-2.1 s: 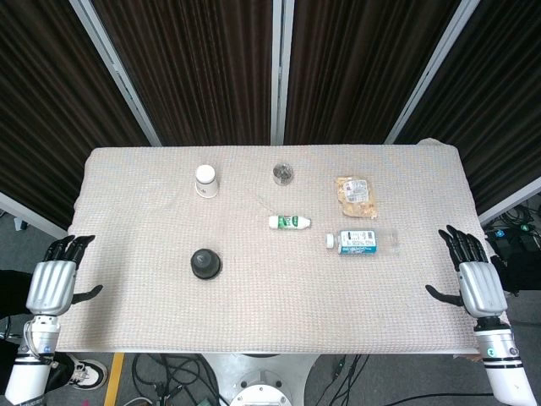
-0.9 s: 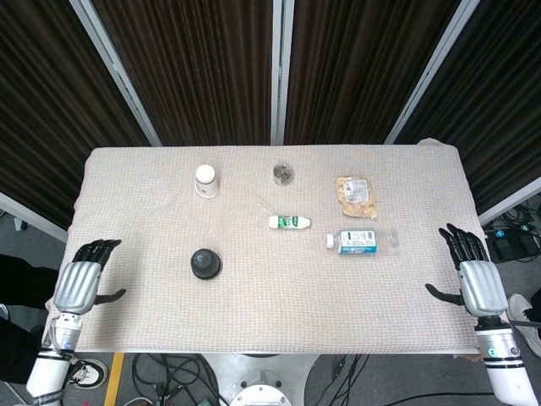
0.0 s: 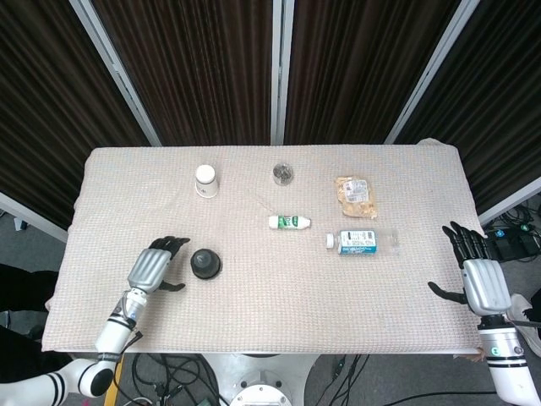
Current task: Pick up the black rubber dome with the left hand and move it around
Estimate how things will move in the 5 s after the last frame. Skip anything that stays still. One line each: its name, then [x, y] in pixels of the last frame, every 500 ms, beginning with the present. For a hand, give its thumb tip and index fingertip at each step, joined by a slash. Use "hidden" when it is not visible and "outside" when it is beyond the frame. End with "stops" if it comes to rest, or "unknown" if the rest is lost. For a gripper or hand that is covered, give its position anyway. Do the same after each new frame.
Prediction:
black dome cup: [205, 263] [205, 263] [205, 263] [205, 263] [205, 263] [202, 253] [203, 224] [195, 206] [198, 188] [201, 211] [206, 197]
round black dice tray: [206, 265] [206, 265] [206, 265] [206, 265] [206, 265] [204, 254] [205, 226] [197, 207] [200, 190] [203, 213] [208, 199]
left robot hand: [184, 285]/[189, 239] [203, 287]/[211, 241] [207, 285]/[214, 240] [210, 285]/[216, 240] [212, 282]/[217, 240] [210, 271]/[216, 236] [210, 245]/[217, 208] [204, 225]/[207, 187] [209, 208]/[209, 169] [209, 231]/[215, 195] [214, 218]/[220, 181]

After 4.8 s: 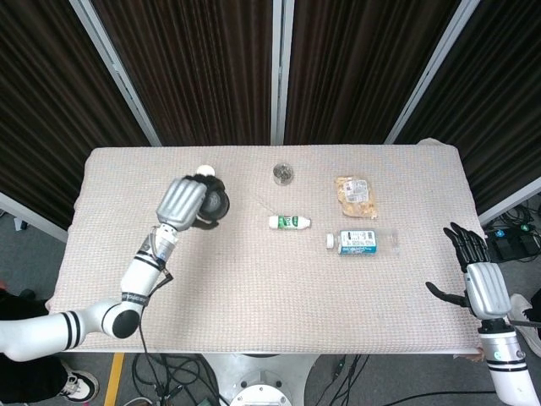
black dome cup: [211, 203] [198, 186] [210, 239] [236, 273] [156, 192] [209, 235] [194, 222] [231, 267] [184, 213] [212, 228] [219, 240]
round black dice tray: [212, 205] [200, 188] [211, 241] [237, 275] [158, 194] [210, 237] [195, 224] [232, 269] [186, 215] [213, 230] [220, 242]
left robot hand: [217, 223]/[225, 188] [209, 207]/[211, 168] [213, 259]/[225, 226] [233, 294]/[254, 261] [164, 211]/[167, 176] [212, 256]/[223, 221] [198, 243]/[207, 208] [230, 289]/[249, 255] [190, 233]/[196, 198] [217, 250]/[226, 214] [221, 261]/[236, 228]

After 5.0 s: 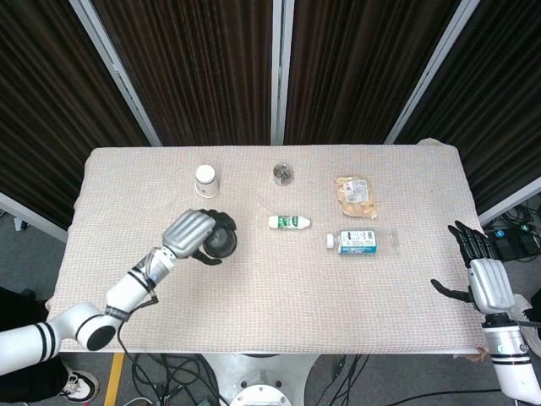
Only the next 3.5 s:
black dome cup: [219, 240] [204, 243] [214, 262] [221, 262] [224, 261] [224, 262] [219, 252] [197, 238]
round black dice tray: [220, 242] [205, 244] [215, 264] [222, 265] stops
left robot hand: [221, 261]/[236, 228] [208, 263]/[218, 229] [218, 282]/[227, 249] [221, 280]/[233, 240] [222, 278]/[234, 235] [220, 278]/[233, 238] [216, 268]/[228, 228] [193, 255]/[204, 212]

